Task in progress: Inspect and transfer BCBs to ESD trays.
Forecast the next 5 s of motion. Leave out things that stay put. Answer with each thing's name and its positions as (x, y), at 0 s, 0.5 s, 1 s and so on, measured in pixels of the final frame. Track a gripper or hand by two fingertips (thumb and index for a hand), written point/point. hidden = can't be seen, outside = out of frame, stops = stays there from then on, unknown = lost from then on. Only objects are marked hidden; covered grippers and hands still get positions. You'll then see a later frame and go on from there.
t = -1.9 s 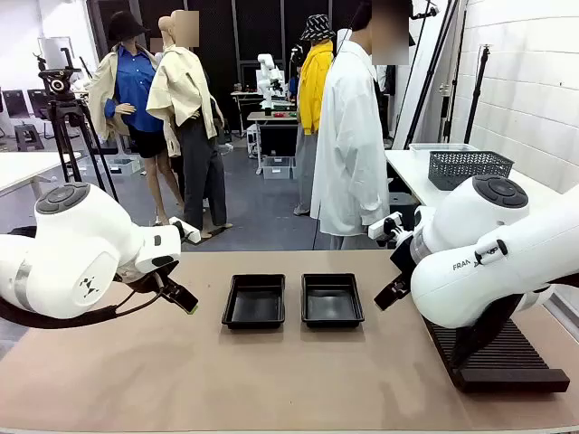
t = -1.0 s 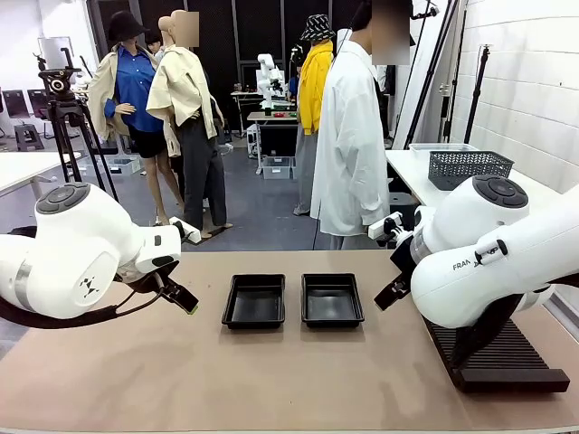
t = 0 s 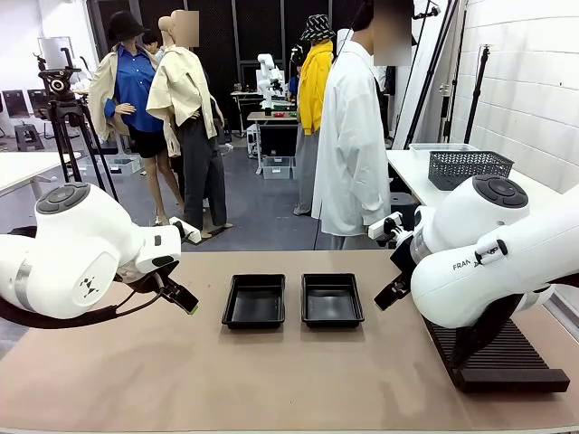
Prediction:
green circuit board: hidden hidden hidden hidden hidden hidden hidden (470, 150) (458, 139) (454, 130) (459, 127)
hand on the left: (385, 240)/(381, 248) (386, 236)/(382, 245) (386, 233)/(384, 241) (404, 204)/(405, 212) (443, 154)/(449, 159) (458, 163)/(465, 169) (468, 169)/(475, 175) (471, 155)/(478, 155) (460, 138)/(466, 138) (454, 132)/(460, 133) (457, 128)/(464, 130)
hand on the right: outside outside outside outside outside outside outside outside (434, 124)/(441, 128) (441, 124)/(447, 129) (450, 120)/(456, 125)
robot's left gripper: (192, 310)/(164, 292) (192, 310)/(164, 292) (189, 303)/(160, 287) (171, 267)/(143, 268) (155, 232)/(136, 251) (99, 198)/(93, 230) (38, 218)/(40, 249) (25, 216)/(33, 244) (31, 217)/(41, 246) stops
robot's right gripper: (409, 285)/(381, 305) (409, 285)/(381, 305) (410, 284)/(381, 303) (408, 261)/(381, 270) (428, 239)/(412, 226) (485, 219)/(492, 193) (515, 220)/(531, 192) (505, 229)/(521, 200) stops

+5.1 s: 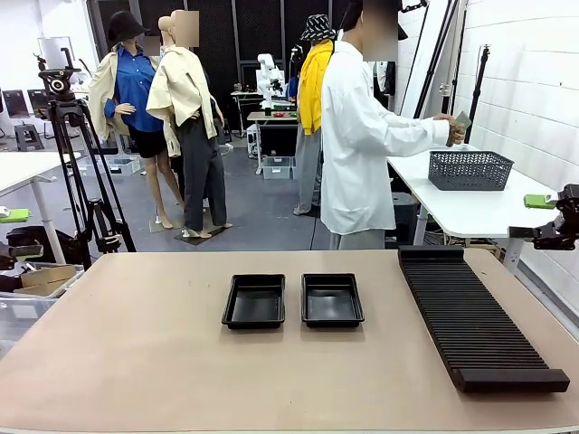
green circuit board: (460, 127) (460, 128) (462, 126) (460, 124) (464, 122) (422, 141) (391, 189) (435, 258) (461, 285) (465, 291) (465, 292)
hand on the left: (458, 127)/(464, 128) (458, 129)/(464, 132) (459, 128)/(466, 131) (457, 123)/(464, 124) (460, 120)/(471, 122) (419, 140)/(422, 147) (384, 178)/(388, 191) (429, 241)/(434, 257) (456, 270)/(462, 284) (458, 269)/(464, 282) (436, 237)/(444, 246)
robot's left gripper: (30, 217)/(42, 249) (32, 216)/(45, 253) (34, 225)/(45, 262) stops

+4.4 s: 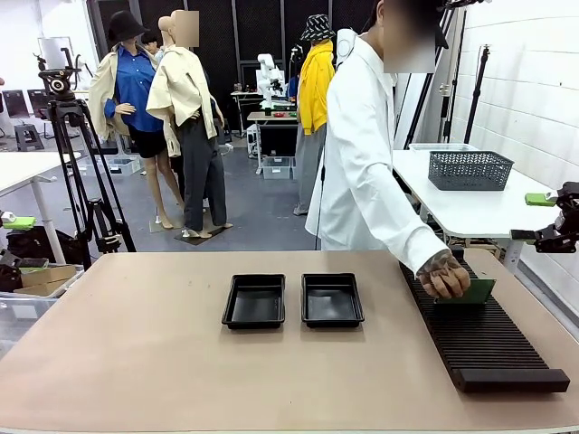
hand on the left: (462, 276)/(468, 289) (440, 243)/(448, 254) (418, 211)/(428, 218) (385, 219)/(388, 226) (369, 232)/(367, 239) (373, 229)/(371, 237) (390, 210)/(390, 218) (415, 179)/(417, 186) (444, 140)/(451, 147) (458, 155)/(465, 161) (471, 170)/(479, 175)
robot's right gripper: (511, 234)/(525, 201) (511, 234)/(525, 201) (511, 234)/(525, 201) (511, 234)/(525, 201) (511, 234)/(525, 201) (511, 234)/(525, 201) (511, 234)/(525, 201) (512, 225)/(521, 193) (493, 228)/(494, 210) (479, 247)/(478, 250) (473, 258)/(473, 270)

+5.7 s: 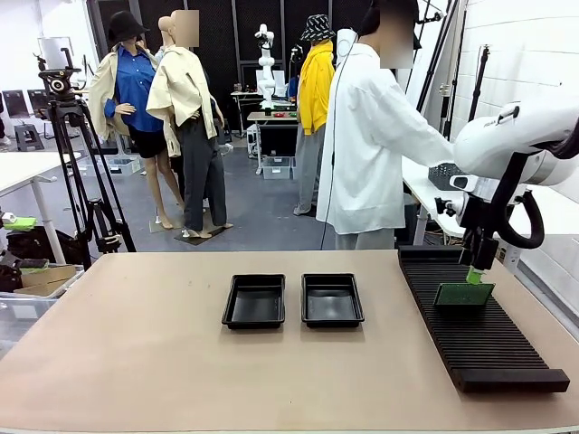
green circuit board: (464, 294) (464, 294) (464, 294) (464, 294) (464, 294) (464, 293) (464, 293) (461, 290) (461, 290) (461, 288) (455, 277)
green circuit board: hidden hidden (469, 127) (467, 121) (469, 120) (468, 118) (467, 115) (474, 108) (474, 110) (478, 106) (481, 106)
hand on the left: (471, 170)/(479, 175) (469, 159)/(476, 165) (466, 132)/(472, 137) (464, 121)/(474, 122) (466, 121)/(475, 122) (467, 118)/(475, 120) (468, 115)/(474, 117) (472, 111)/(479, 112) (473, 111)/(479, 111) (474, 109)/(482, 108) (476, 110)/(483, 108)
hand on the right: outside outside (432, 117)/(435, 121) (452, 116)/(458, 121) (458, 117)/(465, 122) (457, 113)/(464, 118) (456, 108)/(463, 112) (467, 106)/(473, 110) (468, 108)/(475, 111) (470, 105)/(477, 109) (472, 103)/(478, 107)
robot's right gripper: (467, 265)/(472, 282) (468, 270)/(482, 290) (468, 267)/(483, 288) (466, 273)/(478, 294) (463, 270)/(473, 293) (460, 271)/(470, 293) (459, 277)/(466, 293) (461, 284)/(463, 288) (463, 288)/(464, 289) (463, 288)/(464, 289) (458, 273)/(458, 273)

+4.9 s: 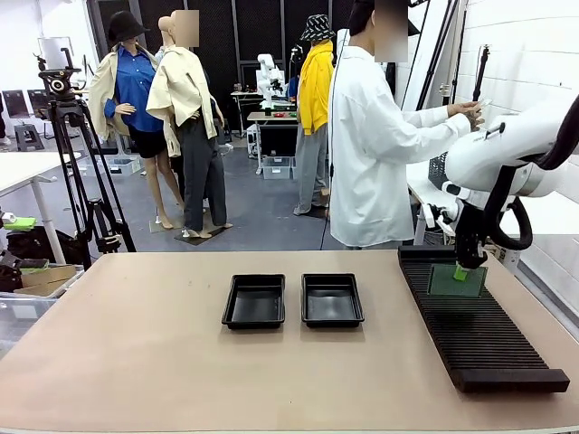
green circuit board: (457, 280) (449, 261) (439, 253) (412, 241) (381, 249) (352, 257) (322, 265) (294, 273) (270, 275) (254, 280) (248, 289)
hand on the left: (476, 110)/(483, 108) outside outside outside outside outside outside outside outside outside (372, 226)/(368, 233)
robot's right gripper: (460, 278)/(460, 278) (450, 255)/(451, 256) (442, 249)/(442, 250) (413, 238)/(412, 238) (385, 242)/(384, 242) (357, 242)/(356, 242) (326, 258)/(325, 257) (294, 267)/(293, 267) (270, 265)/(269, 264) (257, 273)/(256, 272) (253, 280)/(252, 279)

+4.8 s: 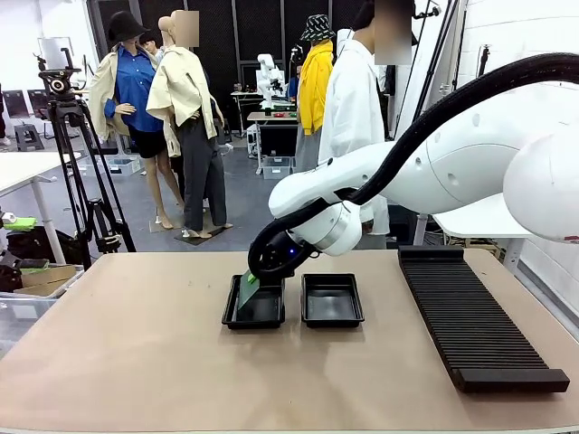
green circuit board: (249, 288) (248, 290) (251, 292) (255, 295) (260, 302) stops
robot's left gripper: (35, 227)/(46, 264) (35, 227)/(46, 264) (35, 227)/(46, 264) (35, 227)/(46, 264) (35, 227)/(46, 264) (35, 227)/(46, 264) (35, 227)/(46, 264) (35, 227)/(46, 264) (35, 227)/(46, 264) (35, 227)/(46, 264) (49, 224)/(57, 261)
robot's right gripper: (253, 279)/(252, 279) (252, 282)/(251, 282) (256, 282)/(255, 282) (259, 284)/(256, 282) (272, 290)/(253, 278) (290, 290)/(258, 276) (292, 291)/(259, 278) (292, 290)/(259, 277) (292, 290)/(259, 277) (292, 290)/(259, 277) (294, 277)/(262, 261)

